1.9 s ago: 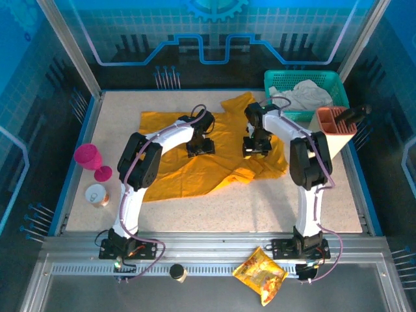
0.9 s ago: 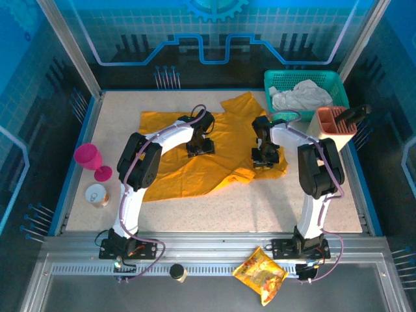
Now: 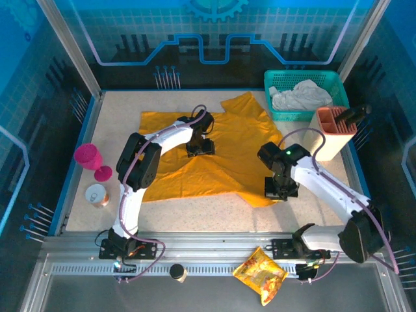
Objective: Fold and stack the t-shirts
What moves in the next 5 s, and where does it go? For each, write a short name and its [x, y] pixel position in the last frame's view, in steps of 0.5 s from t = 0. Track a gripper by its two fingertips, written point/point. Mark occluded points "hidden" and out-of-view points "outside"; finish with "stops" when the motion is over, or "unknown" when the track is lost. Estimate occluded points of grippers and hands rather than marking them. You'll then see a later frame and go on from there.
robot's left gripper: [196, 156]/[209, 155] [196, 156]/[209, 155] [196, 156]/[209, 155] [188, 152]/[204, 151] [171, 142]/[191, 139] [152, 170]/[170, 165] [153, 167]/[170, 162] [168, 143]/[179, 140] [149, 148]/[159, 144] [144, 147]/[155, 142] [152, 151]/[164, 147]
robot's right gripper: [277, 199]/[277, 199] [273, 211]/[273, 211] [271, 220]/[279, 225] [273, 179]/[277, 181] [270, 168]/[270, 168] [282, 173]/[283, 173] [279, 169]/[282, 170] [259, 158]/[263, 159] [248, 163]/[251, 163] [247, 162]/[252, 163] [248, 157]/[253, 158]

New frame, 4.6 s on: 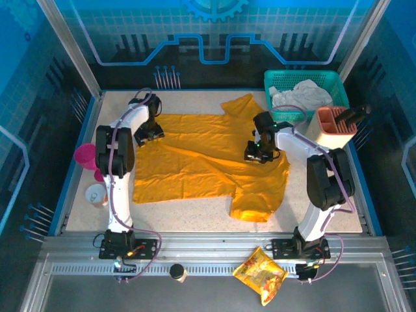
robot's left gripper: [144, 145]/[156, 140] [154, 168]/[162, 165] [150, 191]/[157, 188] [136, 195]/[143, 192] [150, 177]/[150, 177] [157, 188]/[158, 187] [150, 193]/[150, 193] [145, 193]/[146, 193] [147, 127]/[158, 121] [142, 124]/[150, 120] [132, 125]/[141, 120]
robot's right gripper: [247, 160]/[253, 161] [248, 157]/[253, 158] [250, 162]/[253, 163] [259, 159]/[263, 160] [262, 156]/[266, 158] [262, 157]/[266, 158] [264, 156]/[268, 157] [265, 157]/[269, 158] [265, 158]/[269, 159] [267, 157]/[272, 159] [268, 159]/[273, 161]

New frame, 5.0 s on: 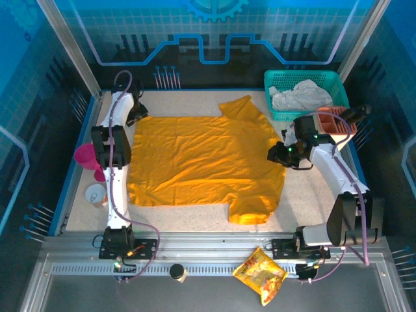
robot's left gripper: [132, 125]/[141, 120] [136, 125]/[144, 120] [135, 123]/[143, 119] [134, 122]/[142, 119] [136, 121]/[143, 117] [139, 119]/[139, 119] [141, 118]/[141, 118] [142, 114]/[142, 114] [143, 119]/[143, 119] stops
robot's right gripper: [268, 159]/[273, 161] [269, 158]/[274, 160] [267, 159]/[272, 161] [267, 159]/[272, 161] [265, 157]/[270, 159] [262, 156]/[267, 158] [255, 115]/[261, 115] [241, 128]/[249, 128] [243, 141]/[243, 141] [238, 147]/[246, 145] [244, 123]/[251, 121]

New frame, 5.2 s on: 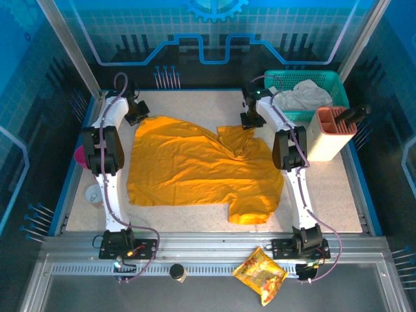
orange t-shirt: [209, 168] [209, 168] [209, 168] [209, 164] [230, 108] [232, 116] [229, 142] [224, 154] [219, 156] [213, 158] [212, 159]
robot's left gripper: [144, 119]/[144, 119] [144, 119]/[144, 119] [144, 119]/[144, 119] [143, 111]/[143, 110] [100, 67]/[100, 67] [69, 94]/[69, 94] [65, 89]/[66, 88] [118, 98]/[118, 98] [142, 113]/[143, 113] [135, 109]/[135, 109] [129, 113]/[129, 113]
robot's right gripper: [247, 129]/[254, 128] [249, 128]/[255, 127] [249, 129]/[251, 129] [254, 114]/[255, 114] [338, 59]/[339, 59] [391, 101]/[392, 100] [397, 82]/[397, 82] [273, 59]/[273, 58] [242, 95]/[242, 95] [246, 89]/[246, 88] [255, 88]/[255, 88]

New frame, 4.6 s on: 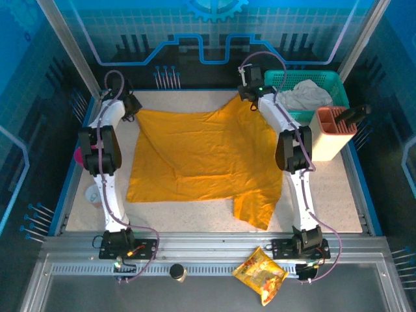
orange t-shirt: [212, 159] [212, 159] [212, 160] [212, 165] [212, 167] stops
robot's left gripper: [132, 111]/[132, 111] [130, 112]/[130, 112] [132, 116]/[132, 116] [132, 123]/[132, 123] [131, 130]/[131, 130] [121, 138]/[130, 132] [120, 135]/[129, 128] [136, 134]/[136, 134] [137, 145]/[137, 145] [126, 137]/[137, 130] [132, 132]/[138, 129]
robot's right gripper: [248, 88]/[248, 88] [256, 91]/[256, 91] [261, 104]/[261, 104] [265, 125]/[265, 125] [266, 137]/[267, 137] [260, 153]/[262, 153] [256, 158]/[265, 159] [252, 142]/[257, 143] [251, 147]/[255, 148] [250, 154]/[255, 155] [251, 155]/[256, 155]

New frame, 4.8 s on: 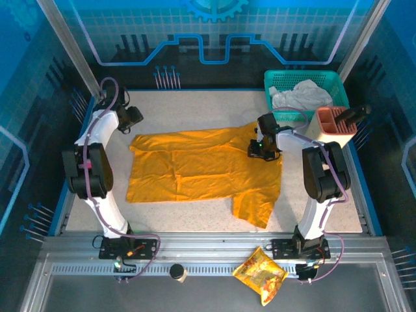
orange t-shirt: [212, 168] [212, 168] [212, 168] [211, 168] [210, 167] [209, 165] [207, 164] stops
robot's left gripper: [128, 125]/[138, 119] [133, 139]/[138, 136] [134, 139]/[140, 136] [137, 136]/[138, 136] [133, 132]/[134, 132] [125, 132]/[125, 132] [118, 125]/[131, 117] [101, 102]/[119, 88] [109, 120]/[127, 106] stops
robot's right gripper: [250, 155]/[255, 156] [253, 153]/[258, 154] [254, 154]/[259, 155] [253, 142]/[258, 143] [253, 131]/[255, 131] [255, 131]/[256, 132] [250, 126]/[256, 127] [235, 123]/[243, 123] [230, 132]/[236, 132] [233, 133]/[233, 133] [226, 140]/[226, 140]

